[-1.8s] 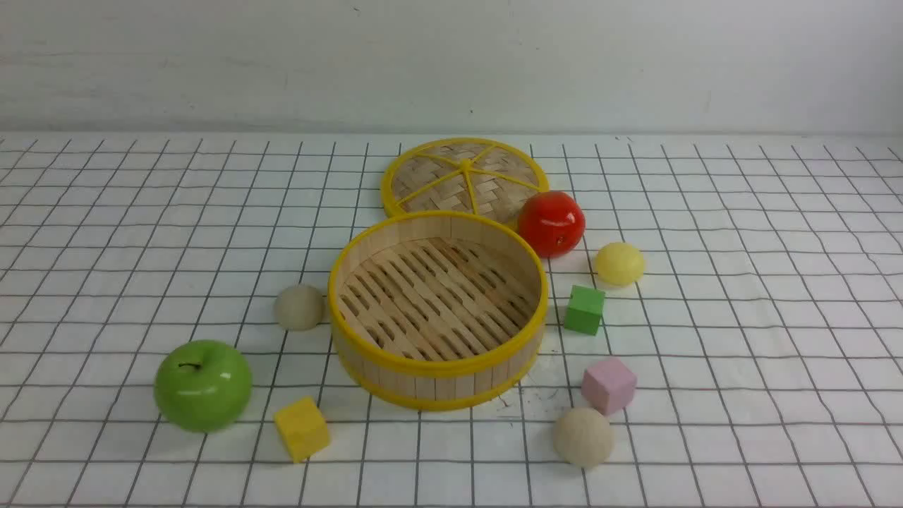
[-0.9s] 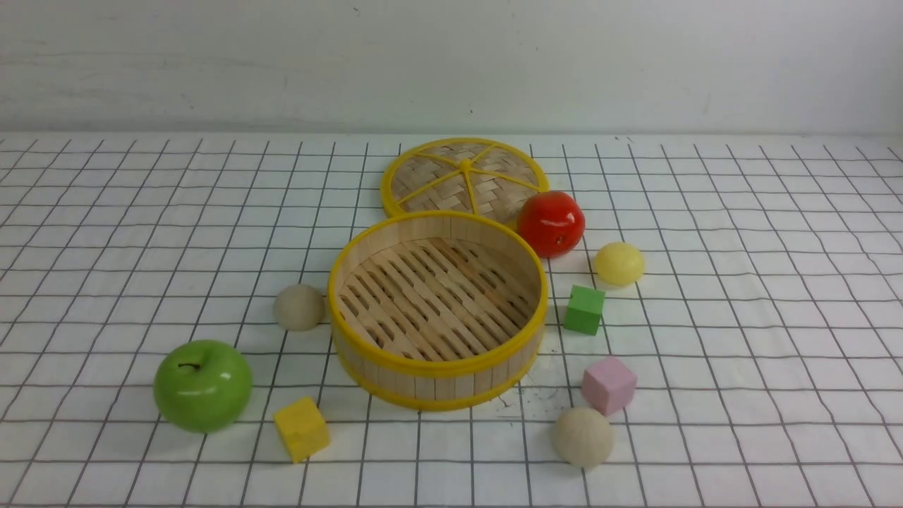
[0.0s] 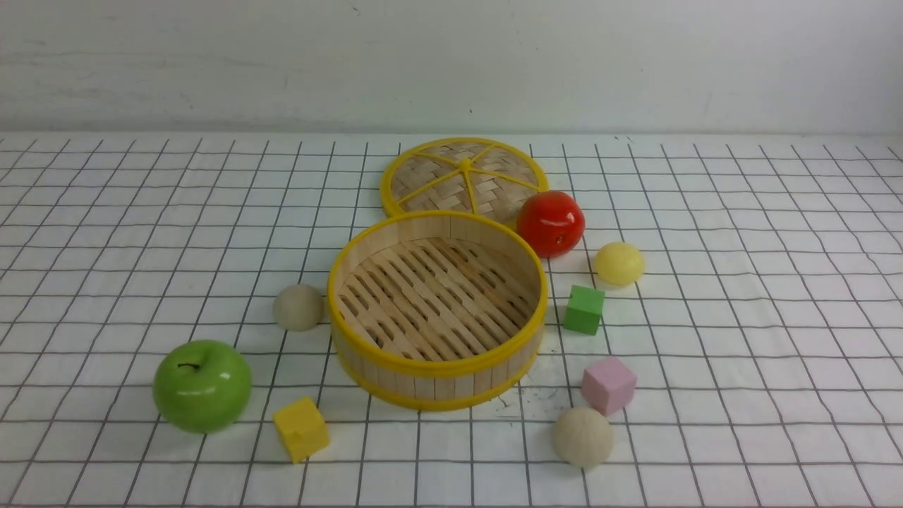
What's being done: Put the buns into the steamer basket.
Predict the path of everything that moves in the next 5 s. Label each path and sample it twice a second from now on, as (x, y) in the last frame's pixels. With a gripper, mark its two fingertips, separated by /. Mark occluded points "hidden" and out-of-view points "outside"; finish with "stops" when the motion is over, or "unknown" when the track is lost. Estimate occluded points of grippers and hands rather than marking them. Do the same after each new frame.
white bun: (299, 308) (299, 308) (299, 308) (299, 308) (299, 308) (299, 308) (298, 310) (296, 312) (305, 307) (348, 292) (380, 284)
robot's left gripper: outside outside outside (146, 293)/(173, 274) (255, 247)/(282, 243) (282, 268)/(308, 264) (288, 291)/(313, 287) (291, 303)/(307, 300) (290, 284)/(290, 284) (332, 218)/(332, 217) (376, 276)/(379, 274)

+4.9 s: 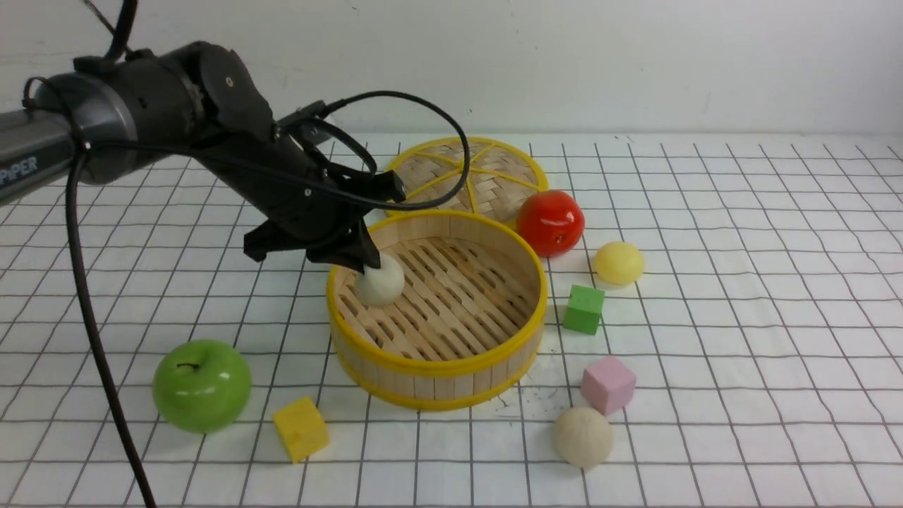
white bun: (380, 281) (380, 294) (381, 305) stops
robot's left gripper: (376, 263)/(377, 263) (365, 274)/(386, 265) (234, 105)/(282, 89) outside outside outside outside outside outside stops

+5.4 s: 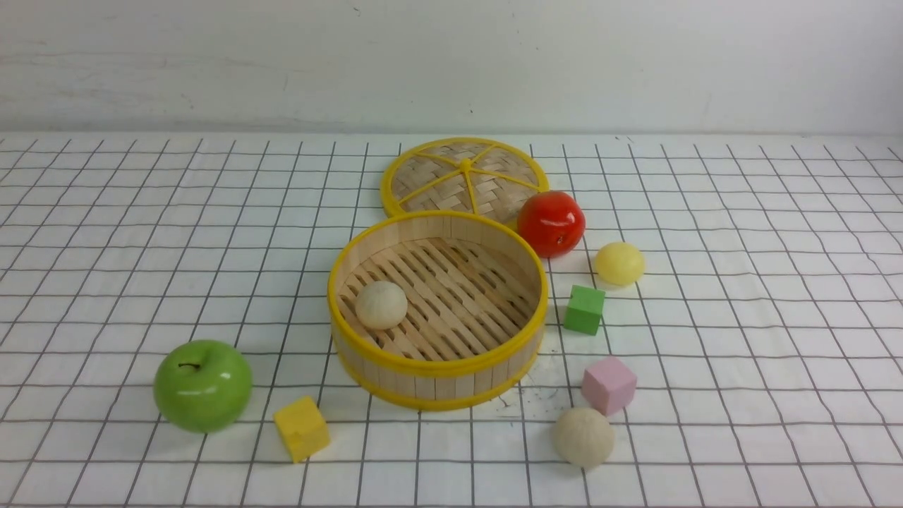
white bun: (583, 437) (583, 437) (583, 437) (583, 437) (583, 437) (583, 438) (583, 437) (552, 362) (500, 276) (484, 310) (485, 307)
robot's right gripper: outside outside outside (648, 448)/(668, 437) (564, 407)/(587, 394) (578, 411)/(603, 401) (573, 427)/(592, 420) (557, 358)/(559, 357) (491, 272)/(493, 272) (466, 294)/(498, 291) (584, 208)/(629, 203)

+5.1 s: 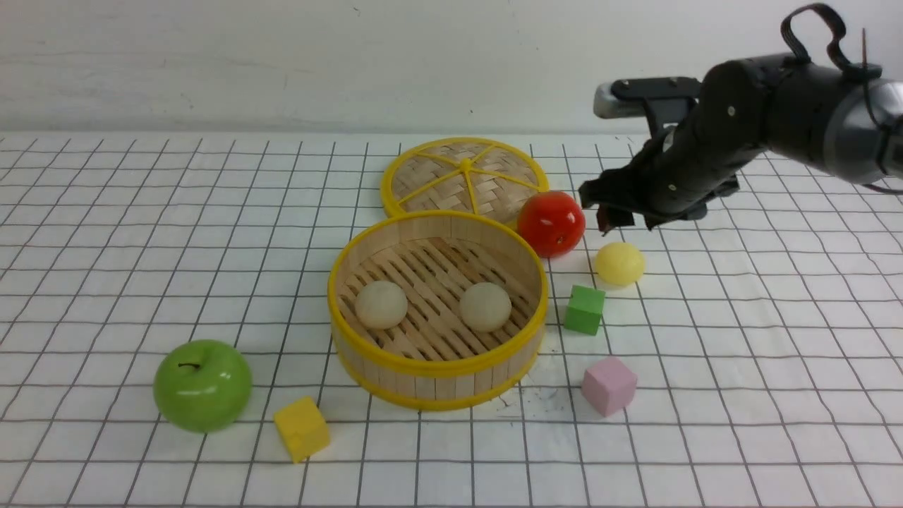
yellow bun: (619, 264) (619, 264) (619, 233) (543, 211) (477, 233) (461, 250) stops
robot's right gripper: (601, 223)/(644, 219) (613, 236)/(645, 238) (618, 248)/(620, 248) (571, 129)/(573, 130) (467, 231)/(471, 231) (495, 189)/(554, 184) (706, 183)/(767, 182) (774, 376)/(776, 376) (809, 337)/(809, 337) outside outside

